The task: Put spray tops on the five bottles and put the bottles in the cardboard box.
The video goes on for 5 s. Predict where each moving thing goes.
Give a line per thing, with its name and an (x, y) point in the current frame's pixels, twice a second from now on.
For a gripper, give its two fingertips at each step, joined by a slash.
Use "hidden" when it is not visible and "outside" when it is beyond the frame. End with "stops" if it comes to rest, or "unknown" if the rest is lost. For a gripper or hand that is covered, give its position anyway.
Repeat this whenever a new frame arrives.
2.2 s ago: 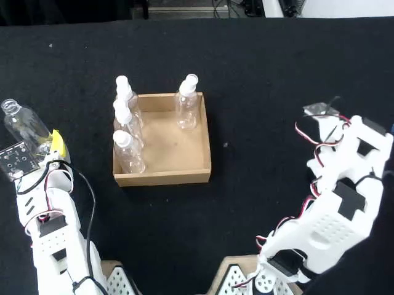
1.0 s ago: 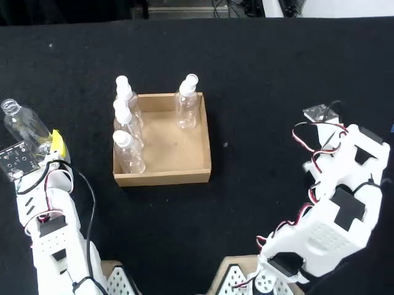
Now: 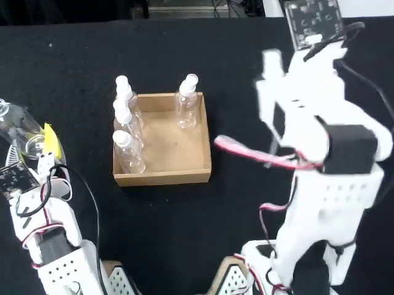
clear plastic bottle: (20, 129) (19, 129) (20, 127) (27, 124) (38, 124) (36, 123) hidden hidden hidden (36, 121) (53, 111)
white spray top with tube: (272, 83) (153, 44) (56, 33) (33, 32) (9, 41) (6, 37) hidden hidden hidden (21, 95) (39, 85)
left gripper: (17, 133)/(46, 123) (16, 133)/(45, 121) (15, 132)/(45, 120) (22, 129)/(54, 118) (27, 125)/(60, 118) (26, 126)/(59, 119) (26, 127)/(58, 119) (26, 127)/(58, 119) (26, 127)/(58, 119) (26, 125)/(61, 116) (41, 111)/(80, 105)
right gripper: (259, 77)/(284, 72) (131, 35)/(167, 21) (31, 22)/(69, 2) (10, 16)/(41, 2) (0, 35)/(4, 7) (0, 33)/(1, 3) (0, 49)/(5, 22) (0, 76)/(13, 55) (0, 100)/(26, 77) (91, 84)/(140, 57) (235, 70)/(274, 58)

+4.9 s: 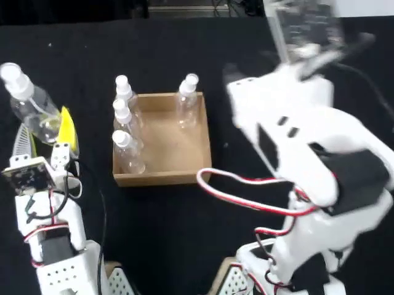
clear plastic bottle: (38, 115) (113, 93) (161, 90) (200, 111) (214, 124) (230, 143) (243, 157) (247, 165) (246, 166) (243, 168) (238, 170)
white spray top with tube: (22, 89) (108, 66) (162, 52) (200, 73) (217, 87) (238, 106) (254, 121) (267, 138) (258, 142) (248, 146) (241, 149)
left gripper: (26, 116)/(64, 106) (98, 91)/(142, 99) (148, 92)/(189, 110) (190, 113)/(224, 133) (204, 124)/(236, 145) (219, 140)/(249, 165) (233, 154)/(260, 182) (239, 159)/(263, 189) (237, 158)/(263, 189) (236, 158)/(263, 188) (233, 158)/(260, 192)
right gripper: (228, 65)/(268, 52) (261, 92)/(300, 83) (257, 124)/(309, 108) (220, 136)/(268, 112) (212, 142)/(263, 114) (211, 143)/(277, 114) (218, 157)/(283, 127) (223, 165)/(286, 138) (222, 162)/(272, 137) (219, 161)/(258, 137) (215, 162)/(250, 139)

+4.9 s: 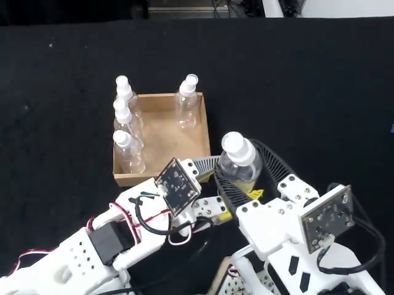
clear plastic bottle: (240, 170) (231, 169) (234, 148) (228, 125) (205, 119) (189, 130) (187, 135) (186, 136) (186, 136) (193, 141) (198, 146)
white spray top with tube: (239, 151) (251, 141) (247, 112) (234, 87) (210, 88) (192, 104) (184, 111) (180, 114) (180, 114) (190, 120) (197, 126)
left gripper: (236, 158)/(263, 191) (222, 160)/(244, 200) (200, 153)/(234, 196) (128, 132)/(158, 157) (37, 123)/(45, 120) (32, 145)/(38, 143) (35, 146)/(42, 144) (37, 149)/(44, 147) stops
right gripper: (215, 163)/(249, 139) (214, 156)/(255, 142) (215, 132)/(256, 119) (209, 110)/(245, 98) (188, 108)/(219, 98) (173, 121)/(202, 111) (170, 130)/(195, 119) (170, 133)/(193, 119) (170, 133)/(193, 120) (176, 136)/(202, 122) (181, 140)/(208, 124)

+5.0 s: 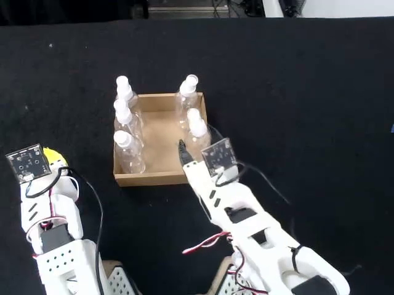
clear plastic bottle: (198, 146) (197, 143) (185, 140) stops
white spray top with tube: (197, 126) (199, 125) (216, 109) (225, 106) stops
right gripper: (181, 140)/(208, 124) (181, 144)/(230, 125) (181, 138)/(229, 119) (187, 128)/(231, 114) (182, 119)/(225, 115) (172, 124)/(215, 122) (163, 130)/(206, 127) (162, 130)/(205, 130) (161, 131)/(204, 134) (158, 126)/(203, 135) (157, 128)/(199, 140)

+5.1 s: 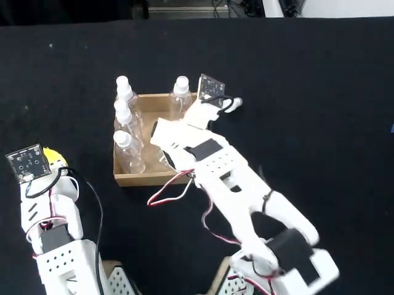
clear plastic bottle: (182, 140) (184, 139) (186, 138) (188, 136) (193, 132) (204, 127) (242, 121) (279, 115) (308, 111) hidden hidden
white spray top with tube: (227, 107) (227, 105) (227, 102) (227, 99) (226, 95) (227, 93) (236, 102) (246, 110) (254, 117) stops
cardboard box: (162, 139) (162, 139) (162, 139) (162, 139) (165, 139) (168, 140) (170, 140) (172, 140) stops
clear bottle with spray top: (181, 104) (177, 104) (174, 104) (172, 104) (174, 104) (176, 104) (178, 104) stops
clear bottle with spray top: (128, 104) (128, 104) (128, 104) (129, 104) (132, 104) (134, 104) (135, 105) stops
clear bottle with spray top: (127, 127) (127, 127) (127, 127) (128, 127) (131, 127) (134, 127) (136, 128) (137, 129) stops
clear bottle with spray top: (129, 154) (129, 154) (129, 154) (130, 154) (133, 154) (137, 154) (139, 155) (141, 156) stops
right gripper: (157, 128)/(199, 141) (162, 129)/(198, 143) (167, 129)/(198, 144) (173, 129)/(198, 144) (180, 126)/(203, 139) (193, 122)/(214, 134) (229, 118)/(252, 129) (266, 113)/(290, 123) (297, 114)/(321, 123) (304, 139)/(328, 144) (307, 159)/(330, 163)

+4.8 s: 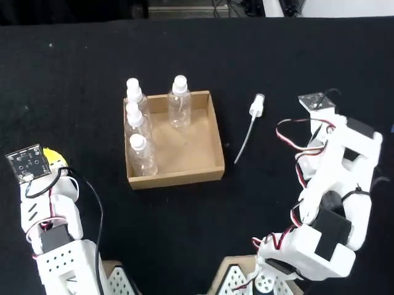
right gripper: (308, 154)/(331, 156) (305, 167)/(329, 173) (309, 167)/(333, 173) (318, 161)/(340, 168) (342, 132)/(364, 140) (342, 120)/(366, 128) (339, 125)/(362, 133) (335, 131)/(358, 140) (332, 138)/(359, 150) (332, 141)/(384, 162) (347, 121)/(393, 145)

